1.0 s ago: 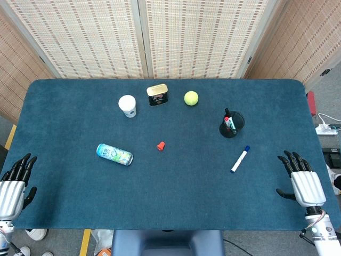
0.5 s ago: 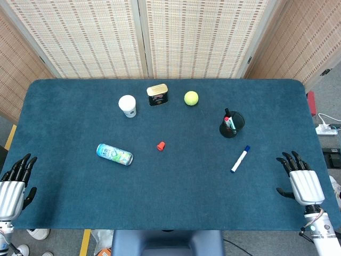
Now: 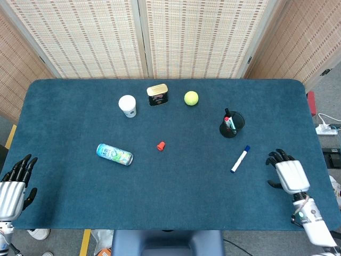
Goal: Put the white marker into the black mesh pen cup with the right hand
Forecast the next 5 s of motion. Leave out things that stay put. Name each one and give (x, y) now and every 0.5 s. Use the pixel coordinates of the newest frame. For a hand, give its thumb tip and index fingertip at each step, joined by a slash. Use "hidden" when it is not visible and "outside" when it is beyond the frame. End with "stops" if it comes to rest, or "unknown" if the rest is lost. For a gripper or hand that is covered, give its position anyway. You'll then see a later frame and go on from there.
white marker with blue cap: (240, 159) (240, 159) (240, 158) (238, 157) (240, 158) (240, 159) (241, 162) (241, 162) (242, 163) (242, 160) (239, 150)
right hand: (269, 181)/(266, 163) (250, 170)/(248, 156) (239, 164)/(235, 151) (235, 164)/(232, 151) (237, 165)/(234, 153) (236, 165)/(234, 154) (235, 164)/(234, 153) (235, 164)/(233, 154) (236, 166)/(233, 157) (234, 162)/(234, 152) (231, 153)/(232, 143)

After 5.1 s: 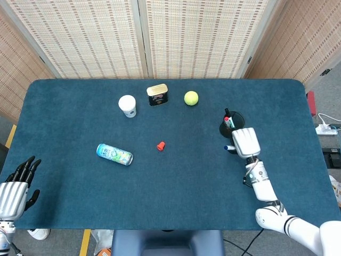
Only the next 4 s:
white marker with blue cap: (239, 148) (234, 135) (240, 124) (244, 118) (243, 117) (240, 123) (233, 120) stops
right hand: (230, 151)/(232, 141) (225, 138)/(226, 126) (232, 125)/(237, 114) (240, 119)/(243, 109) (237, 119)/(241, 109) (237, 125)/(240, 115) (236, 131)/(240, 109) (247, 150)/(248, 123) (276, 176)/(277, 147)

